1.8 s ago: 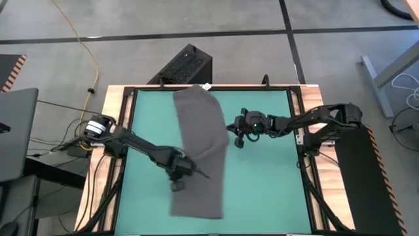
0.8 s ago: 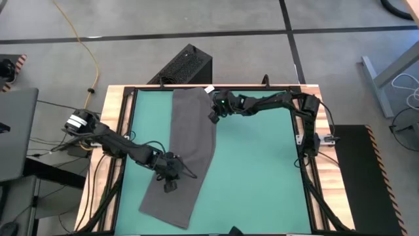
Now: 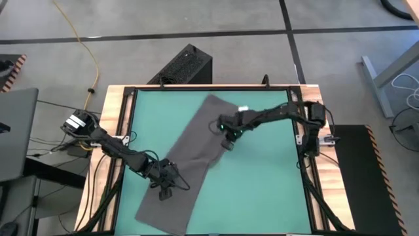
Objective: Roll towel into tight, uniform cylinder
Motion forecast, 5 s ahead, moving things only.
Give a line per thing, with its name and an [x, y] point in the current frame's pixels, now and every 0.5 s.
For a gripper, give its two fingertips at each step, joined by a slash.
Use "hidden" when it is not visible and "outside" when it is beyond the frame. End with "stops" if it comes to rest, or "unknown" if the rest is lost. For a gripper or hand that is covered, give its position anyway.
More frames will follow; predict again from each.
robot's left gripper: [172, 185]/[172, 185] [171, 186]/[171, 186] [172, 188]/[172, 188] [173, 188]/[173, 188] [173, 187]/[173, 187] [173, 188]/[173, 188] [173, 190]/[173, 190] [173, 191]/[173, 191] [173, 191]/[173, 191] [169, 198]/[169, 198] [178, 211]/[178, 211]
robot's right gripper: [229, 138]/[230, 136] [237, 111]/[239, 110] [237, 111]/[243, 107] [237, 113]/[241, 109] [238, 108]/[238, 108] [241, 107]/[242, 107] [239, 112]/[242, 110] [242, 114]/[242, 114] [252, 118]/[252, 118] stops

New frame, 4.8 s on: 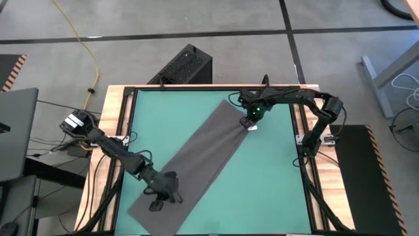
robot's left gripper: [175, 204]/[175, 204] [176, 223]/[176, 223] [166, 230]/[166, 230] [177, 217]/[177, 217] [169, 228]/[169, 228] [180, 220]/[180, 220] [183, 215]/[183, 215] [181, 223]/[181, 223] [175, 229]/[175, 229] [189, 203]/[189, 203] [192, 181]/[192, 181]
robot's right gripper: [253, 120]/[253, 120] [250, 120]/[251, 120] [252, 119]/[252, 119] [252, 119]/[252, 119] [252, 119]/[252, 119] [253, 118]/[256, 116] [247, 126]/[250, 123] [247, 132]/[250, 129] [246, 126]/[250, 123] [238, 137]/[241, 134] [239, 141]/[241, 137]

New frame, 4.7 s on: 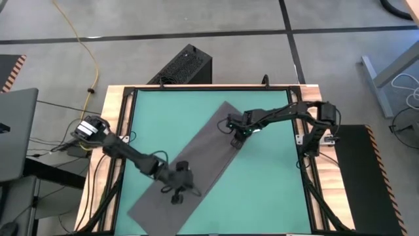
robot's left gripper: [194, 188]/[194, 188] [192, 181]/[192, 181] [191, 183]/[191, 183] [188, 190]/[188, 190] [194, 176]/[194, 176] [196, 161]/[196, 161] [195, 154]/[195, 154] [195, 156]/[195, 156] [191, 161]/[191, 161] [194, 168]/[194, 168] [189, 181]/[189, 181]
robot's right gripper: [238, 141]/[241, 137] [238, 139]/[239, 135] [218, 120]/[220, 116] [220, 114]/[223, 111] [226, 118]/[228, 114] [229, 140]/[231, 136] [229, 143]/[230, 138] [230, 156]/[231, 152] [238, 162]/[239, 157] [240, 147]/[241, 143] [241, 136]/[243, 132]

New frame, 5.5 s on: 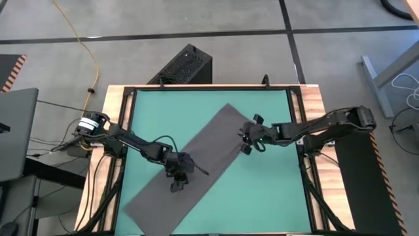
grey folded towel: [190, 172] [190, 172] [190, 172] [190, 172] [190, 172] [190, 172] [195, 166] [198, 163] [199, 158] [201, 155] [201, 155]
robot's left gripper: [189, 183]/[189, 183] [189, 179]/[189, 179] [200, 164]/[200, 164] [196, 157]/[196, 157] [193, 158]/[193, 158] [190, 179]/[190, 179] [185, 174]/[185, 174] [184, 176]/[184, 176] [182, 188]/[182, 188] [190, 205]/[190, 205] [185, 200]/[185, 200]
robot's right gripper: [237, 133]/[239, 129] [237, 135]/[239, 131] [237, 135]/[239, 131] [237, 134]/[239, 131] [234, 138]/[236, 134] [234, 142]/[237, 139] [236, 120]/[239, 116] [230, 139]/[232, 135] [230, 137]/[233, 133] [220, 117]/[222, 114] [214, 156]/[215, 152]

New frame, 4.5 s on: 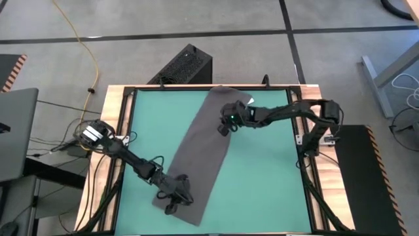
robot's left gripper: [190, 205]/[190, 205] [185, 200]/[185, 200] [169, 211]/[169, 211] [172, 212]/[169, 218] [171, 211]/[168, 217] [172, 213]/[172, 213] [176, 209]/[176, 209] [179, 194]/[179, 194] [182, 188]/[182, 188] [183, 188]/[183, 188] [181, 182]/[181, 184]
robot's right gripper: [220, 117]/[222, 114] [214, 156]/[215, 152] [202, 203]/[200, 198] [201, 203]/[200, 198] [203, 202]/[202, 197] [215, 199]/[215, 194] [219, 206]/[219, 201] [211, 212]/[210, 207] [197, 215]/[196, 210] [195, 198]/[195, 194] [198, 196]/[198, 192]

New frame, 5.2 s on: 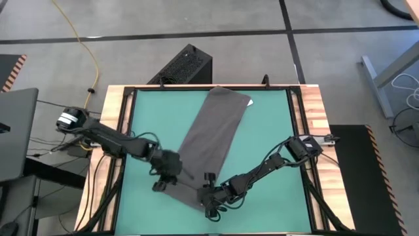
grey folded towel: [206, 149] [206, 149] [206, 149] [208, 148] [208, 148] [208, 148] [208, 147] [208, 147] [208, 146] [211, 147] [214, 146]
robot's left gripper: [178, 182]/[177, 184] [172, 186]/[172, 188] [170, 185]/[168, 189] [172, 186]/[168, 193] [171, 185]/[168, 193] [171, 185]/[168, 193] [168, 184]/[164, 193] [169, 188]/[163, 196] [169, 189]/[165, 194] [170, 197]/[170, 197] [178, 198]/[178, 198]
robot's right gripper: [199, 196]/[199, 192] [199, 196]/[199, 192] [199, 193]/[199, 189] [204, 209]/[202, 202] [211, 211]/[208, 200] [212, 213]/[210, 202] [211, 207]/[209, 196] [211, 206]/[210, 195] [211, 203]/[211, 197] [220, 208]/[220, 207] [231, 202]/[232, 202]

